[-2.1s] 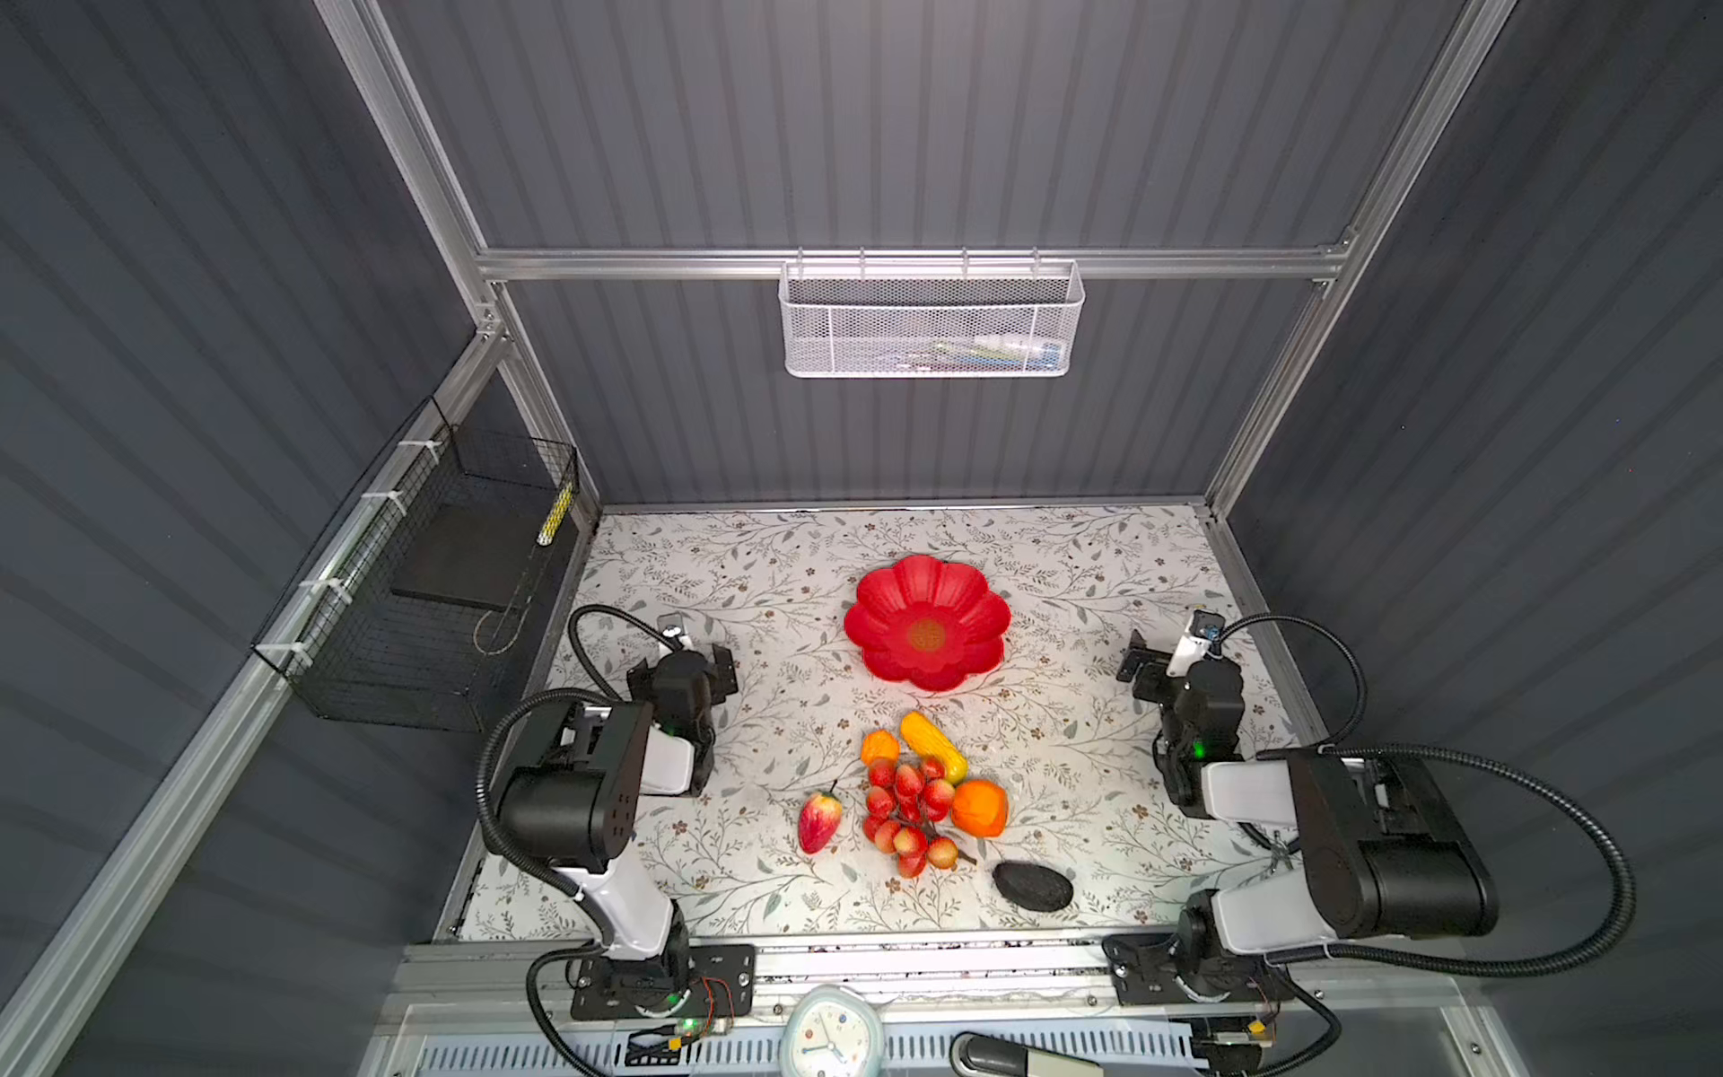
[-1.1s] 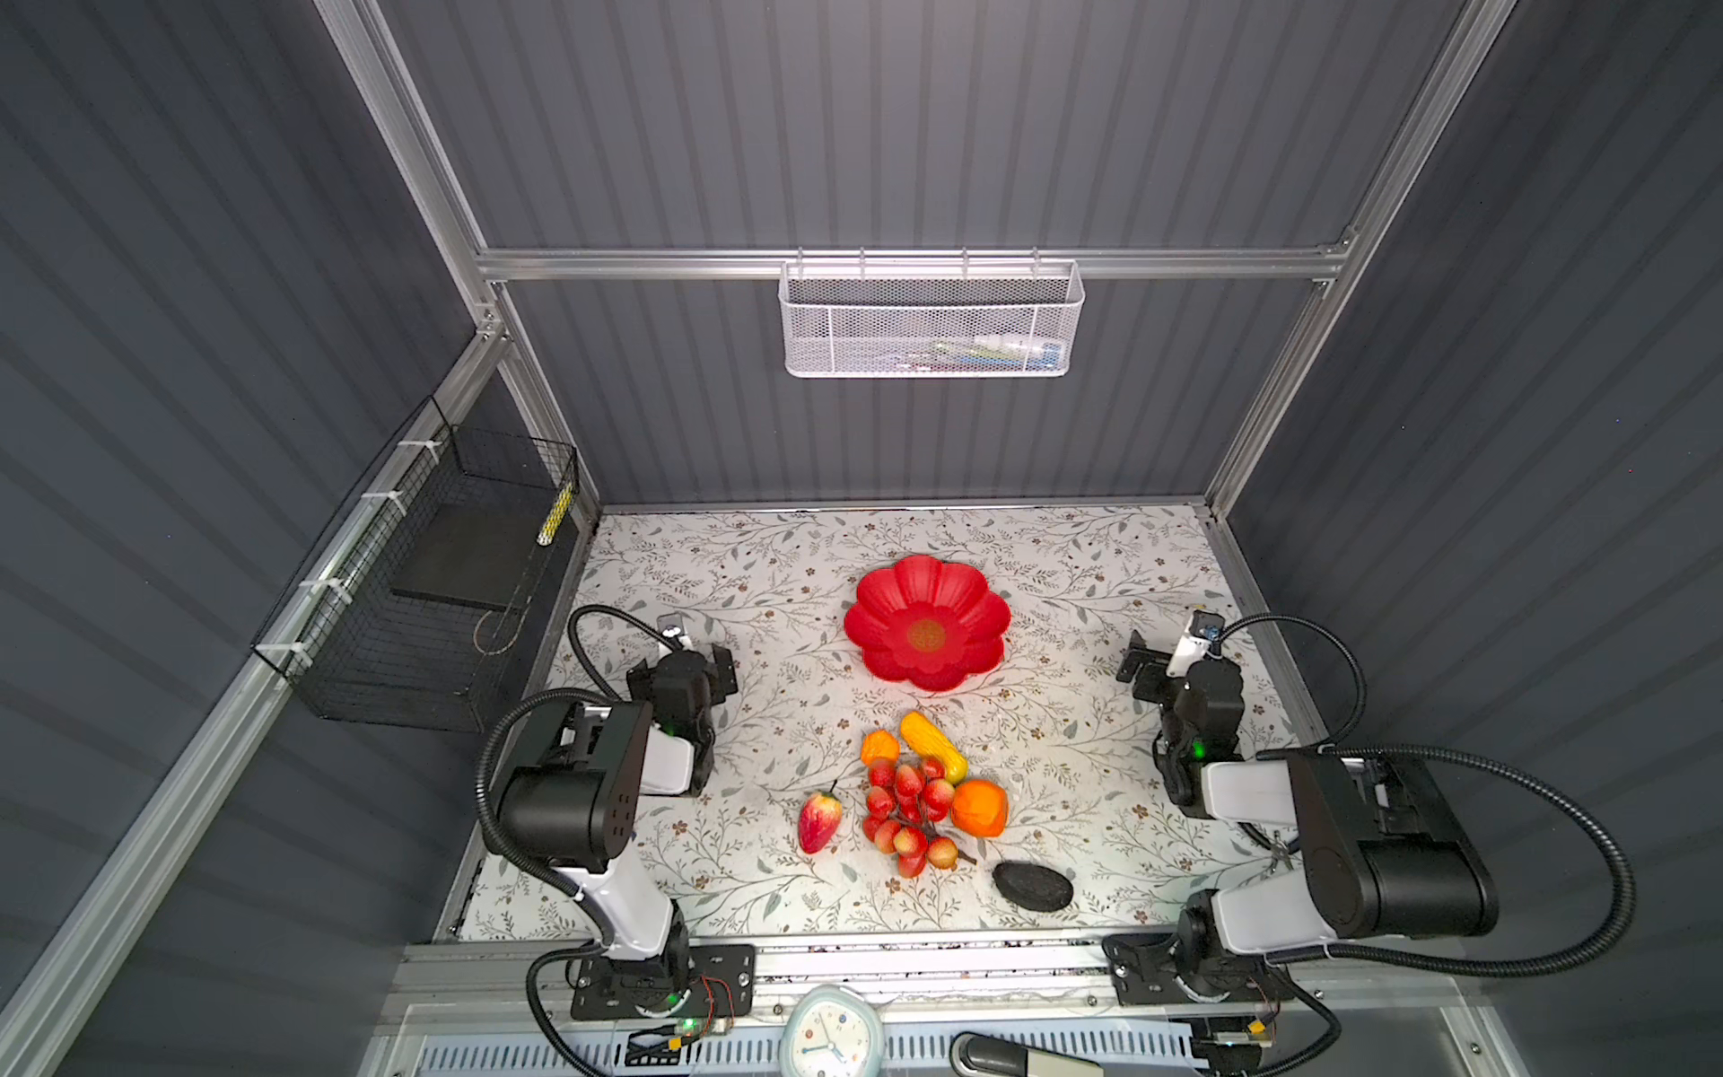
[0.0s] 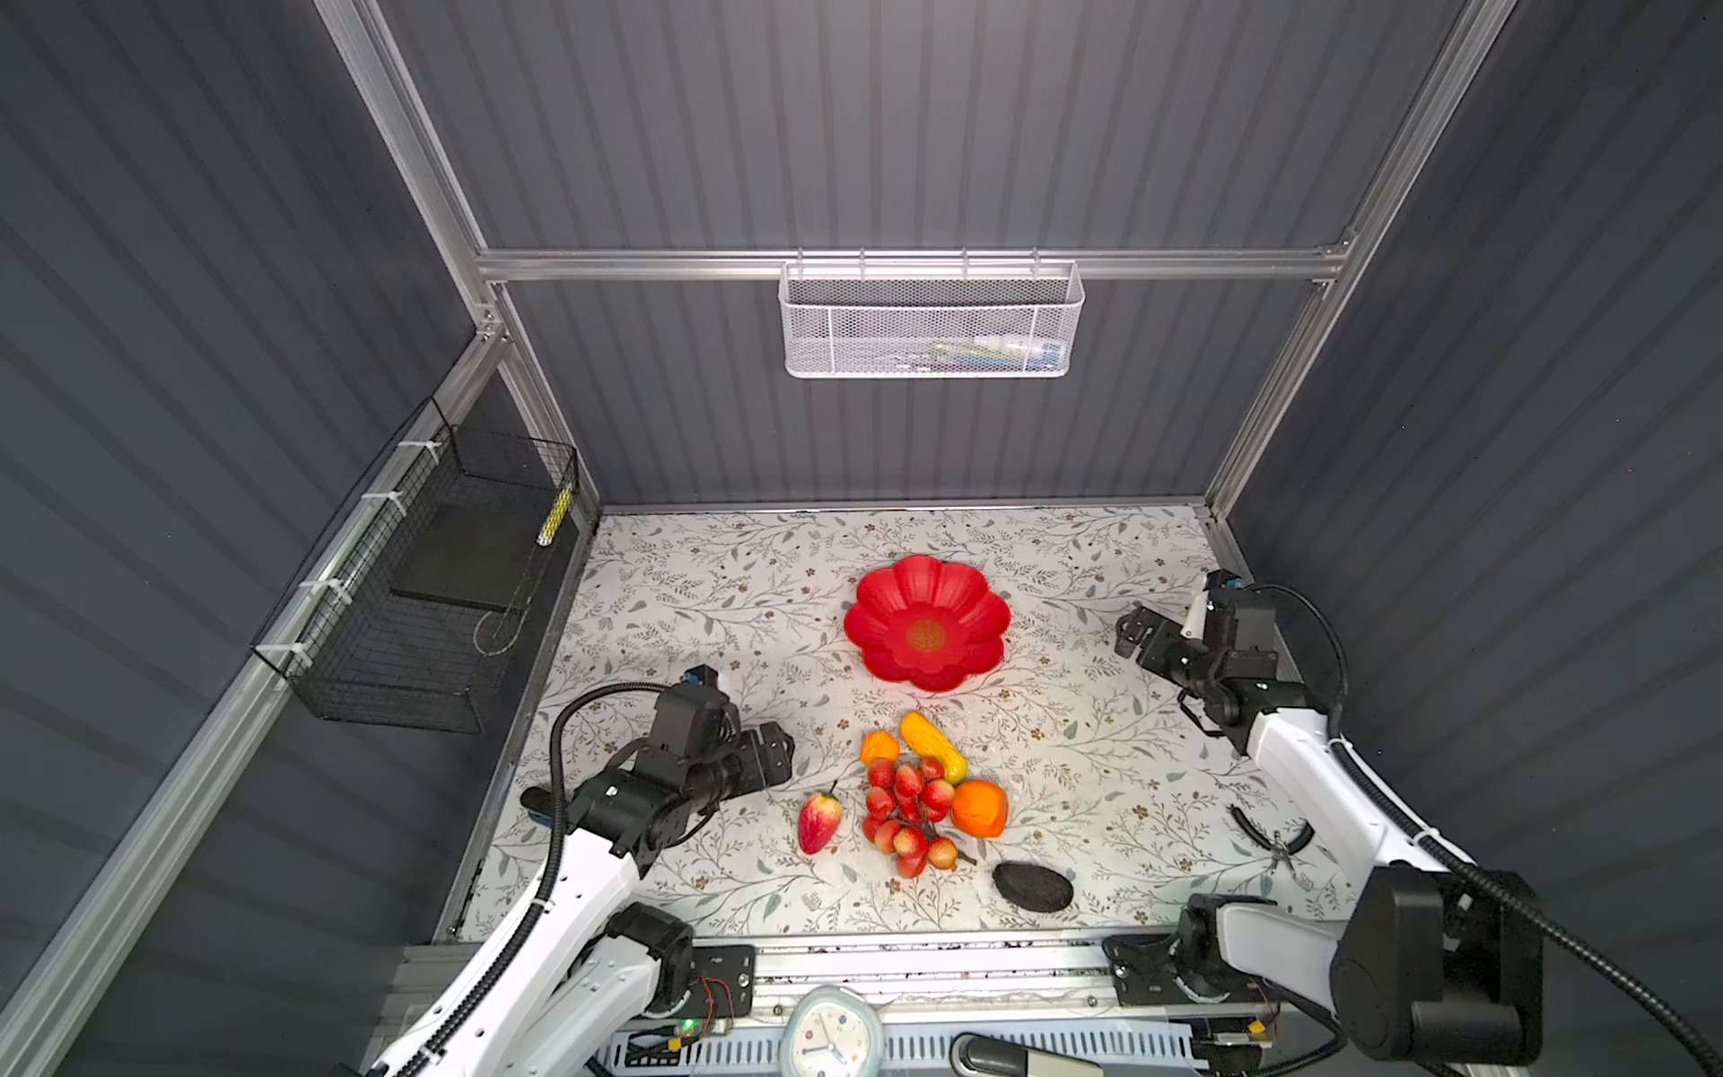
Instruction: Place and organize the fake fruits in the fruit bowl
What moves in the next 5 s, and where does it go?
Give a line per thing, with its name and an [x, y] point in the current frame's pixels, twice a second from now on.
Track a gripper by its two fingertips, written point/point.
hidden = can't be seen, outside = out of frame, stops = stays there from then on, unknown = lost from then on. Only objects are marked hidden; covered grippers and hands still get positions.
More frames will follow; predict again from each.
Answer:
red-yellow apple: [818, 821] [818, 821] [813, 821] [821, 786] hidden hidden [918, 625] stops
large orange: [980, 808] [980, 808] [980, 808] [980, 808] [980, 808] [980, 808] [980, 809] [980, 810] [1004, 772] [1017, 666] [972, 623]
robot's left gripper: [730, 761]/[791, 743] [784, 812]/[849, 810] [798, 814]/[831, 814] [844, 680]/[874, 684] [907, 617]/[933, 624] [905, 616]/[950, 625] [879, 503]/[947, 511] [706, 587]/[784, 576] [692, 636]/[766, 613] [708, 678]/[778, 656] [739, 709]/[803, 689]
robot's right gripper: [1123, 616]/[1180, 640] [1118, 616]/[1173, 641] [1122, 611]/[1176, 637] [1123, 611]/[1178, 636] [1126, 629]/[1185, 651] [1051, 685]/[1112, 689] [971, 775]/[1028, 769] [950, 788]/[998, 788] [988, 769]/[1022, 777] [999, 627]/[1034, 632] [954, 605]/[986, 603]

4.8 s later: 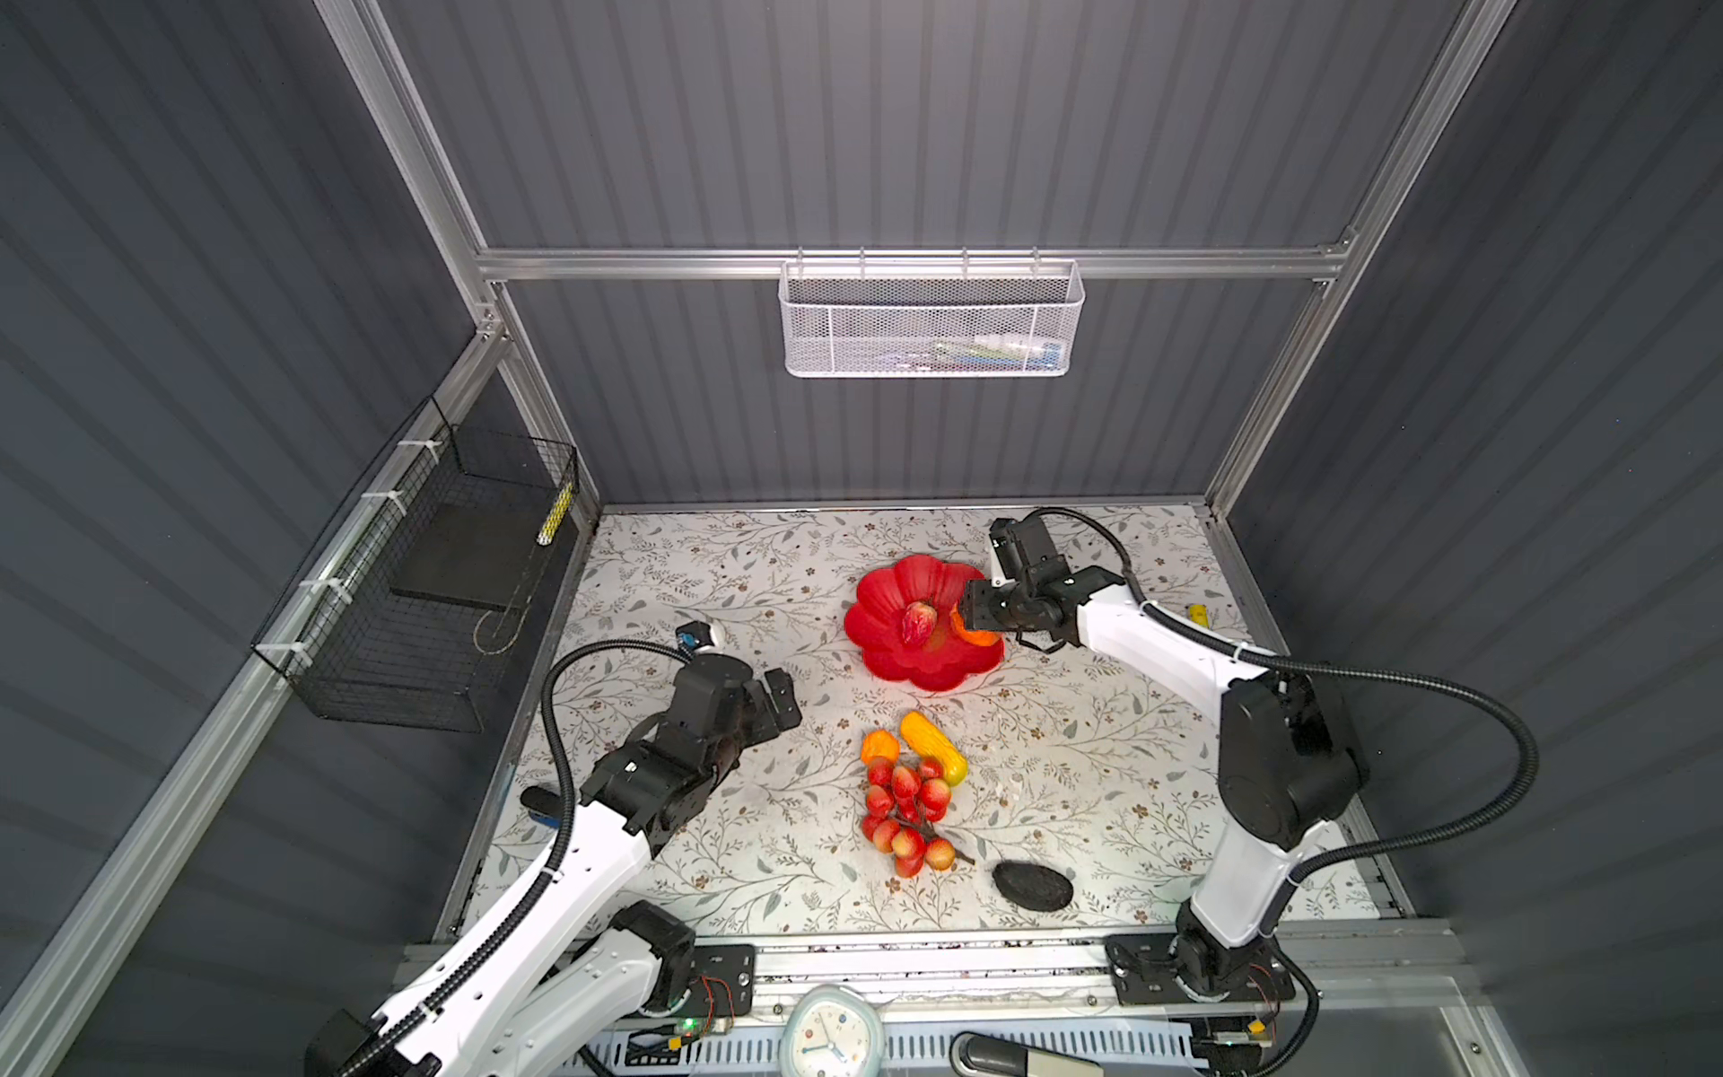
small orange: [880, 749] [880, 749] hidden hidden hidden hidden hidden [891, 638] stops
elongated yellow fruit: [934, 746] [934, 746] [934, 746] [934, 746] [934, 746] [934, 746] [934, 746] [934, 746] [934, 746] [942, 736] [964, 676]
robot's left gripper: [723, 703]/[790, 680] [768, 716]/[825, 700] [828, 742]/[884, 735] [845, 747]/[883, 745] [835, 714]/[860, 714] [874, 618]/[898, 621] [872, 633]/[914, 637] [842, 542]/[909, 542] [718, 635]/[792, 621] [700, 644]/[774, 625] [715, 647]/[788, 629]
robot's right gripper: [960, 602]/[993, 601] [950, 617]/[991, 614] [986, 558]/[1046, 558] [1024, 608]/[1085, 613] [1024, 608]/[1084, 614] [1025, 639]/[1085, 645] [1026, 663]/[1084, 670] [961, 715]/[1013, 706] [913, 734]/[954, 722] [920, 735]/[939, 729] [977, 682]/[996, 677]

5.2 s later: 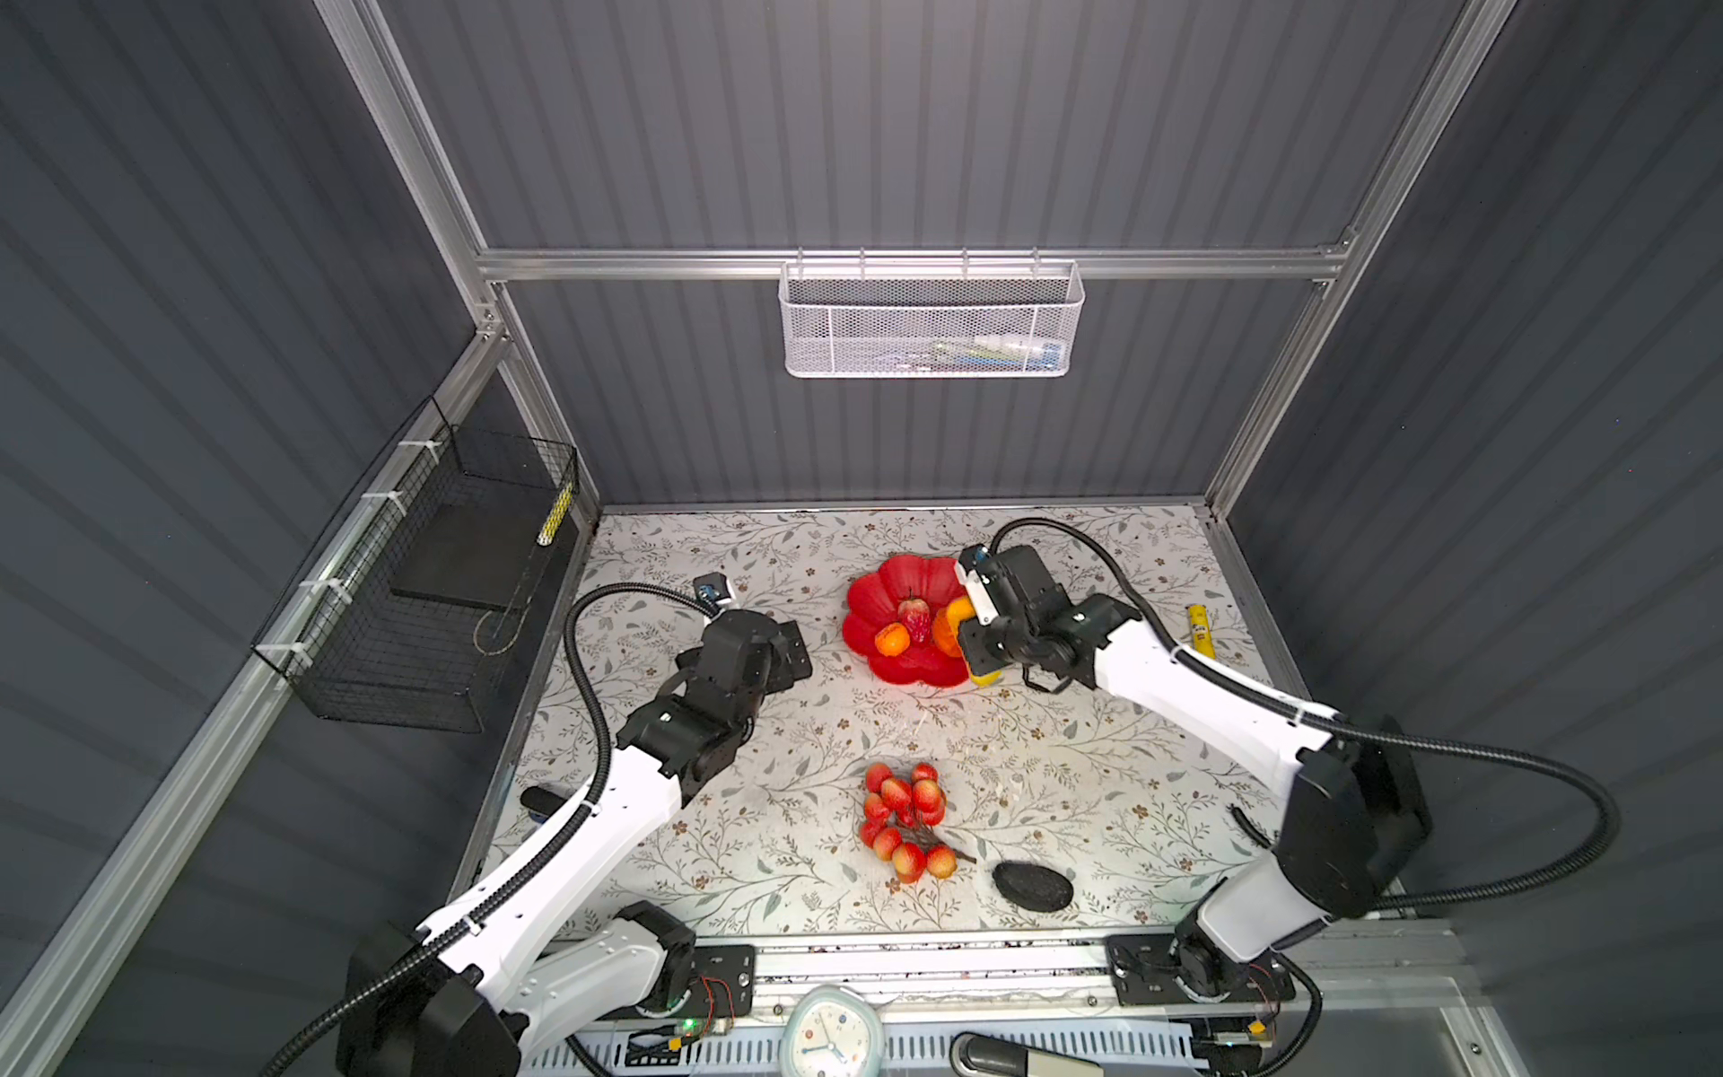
red-yellow apple: [913, 617] [913, 617] [910, 609] [910, 609] [910, 609] [910, 609] [910, 609] [910, 609] hidden [910, 609] [945, 600]
elongated yellow fruit: [975, 641] [937, 646] stops
dark avocado: [1031, 886] [1031, 886] [1031, 886] [1031, 886] hidden hidden hidden hidden hidden hidden [905, 603]
robot's left gripper: [720, 648]/[792, 628] [718, 655]/[789, 633] [724, 650]/[795, 632] [881, 671]/[938, 700] [1017, 824]/[1048, 898] [1023, 868]/[1046, 936] [1021, 864]/[1035, 897] [966, 693]/[990, 714] [926, 588]/[951, 598] [876, 582]/[900, 588] [871, 586]/[916, 594]
robot's right gripper: [959, 637]/[977, 629] [925, 642]/[940, 631] [915, 631]/[952, 609] [1061, 603]/[1113, 616] [1104, 617]/[1145, 648] [1106, 627]/[1144, 658] stops

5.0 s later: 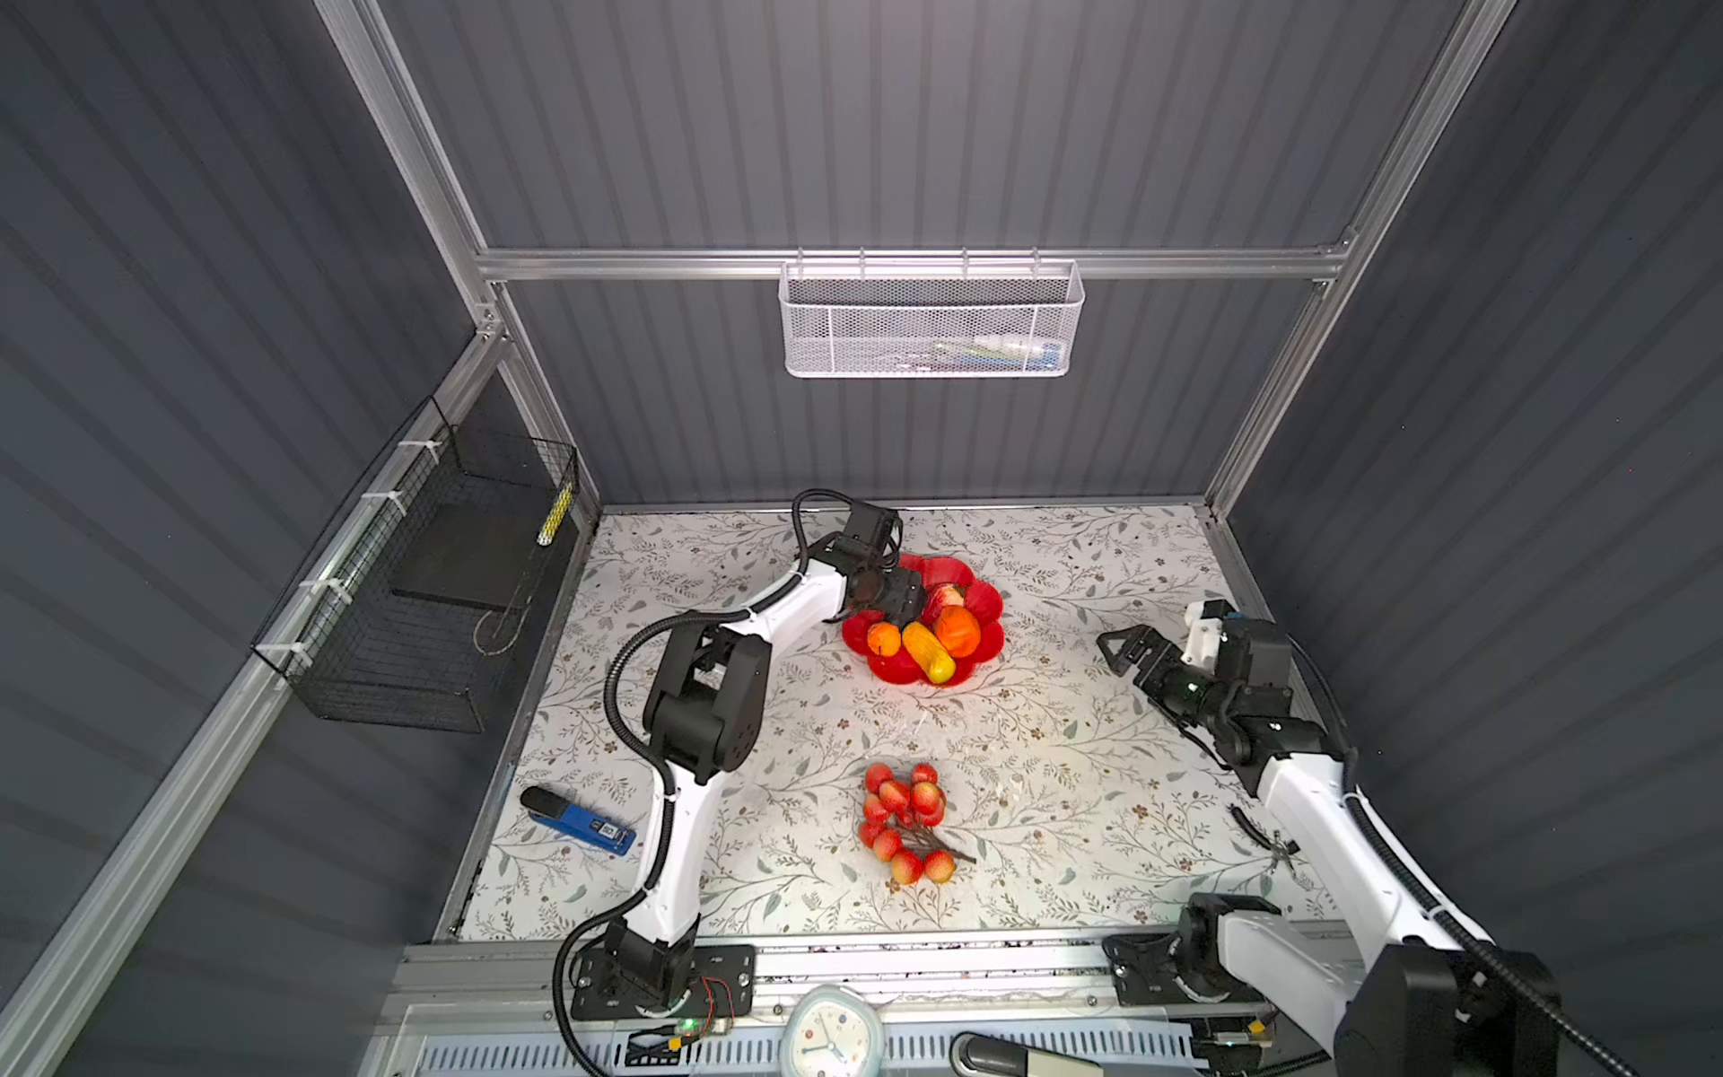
bunch of red berries: [907, 821] [907, 821] [907, 821] [902, 821] [887, 827] [866, 827] [848, 813] [847, 800] [844, 789] [841, 778] [848, 732]
robot's left gripper: [871, 586]/[916, 595] [791, 513]/[863, 516] [693, 649]/[766, 631] [676, 654]/[748, 630] [670, 655]/[742, 630] [669, 655]/[741, 630] [666, 655]/[737, 630] [662, 655]/[734, 630] [657, 654]/[730, 628] stops
robot's right gripper: [1103, 636]/[1144, 666] [1039, 664]/[1088, 669] [996, 844]/[1026, 828] [940, 867]/[970, 834] [910, 859]/[935, 827] [875, 846]/[897, 823] [868, 821]/[873, 816] [865, 813]/[881, 801] [845, 807]/[868, 793] [854, 796]/[856, 794] [858, 753]/[861, 751]

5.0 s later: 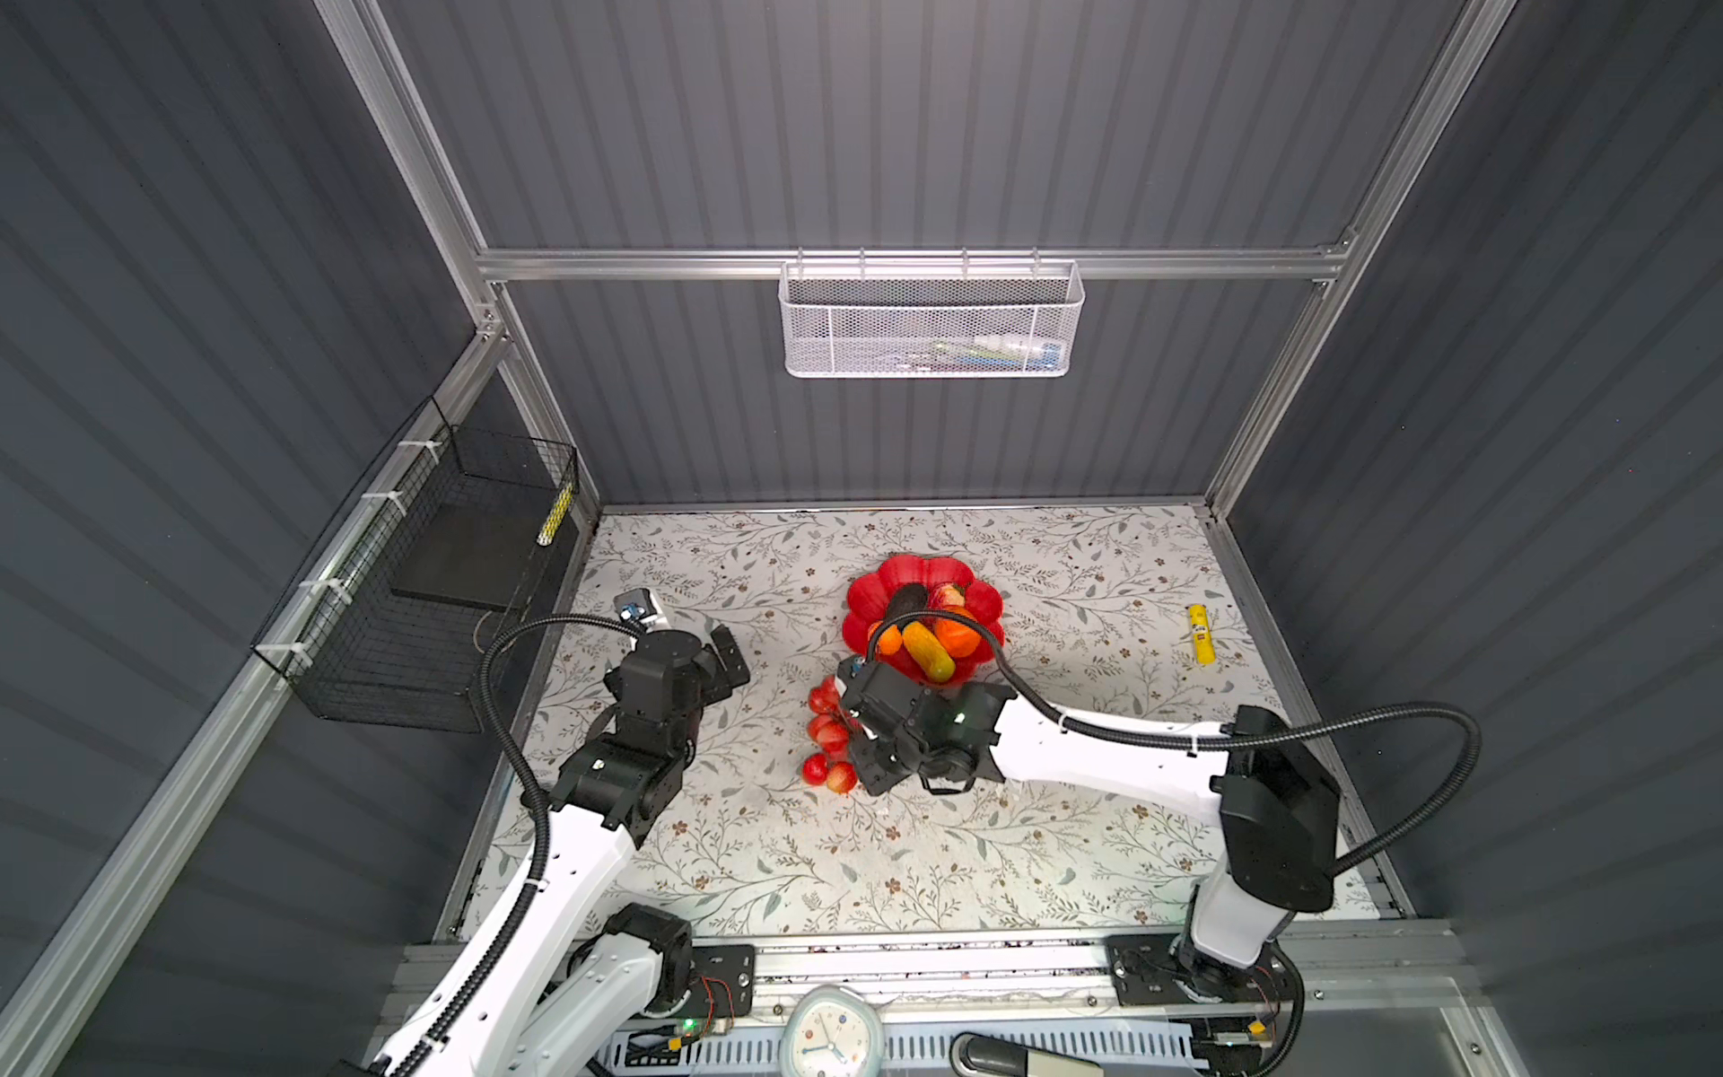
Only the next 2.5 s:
bunch of red berries: [848, 732] [886, 625] [921, 582] [918, 595] [915, 614] [915, 614]
robot's right gripper: [858, 753]/[861, 751] [901, 642]/[904, 641] [935, 600]/[938, 599] [920, 612]/[941, 604] [960, 569]/[1007, 556] [1124, 600]/[1185, 608]

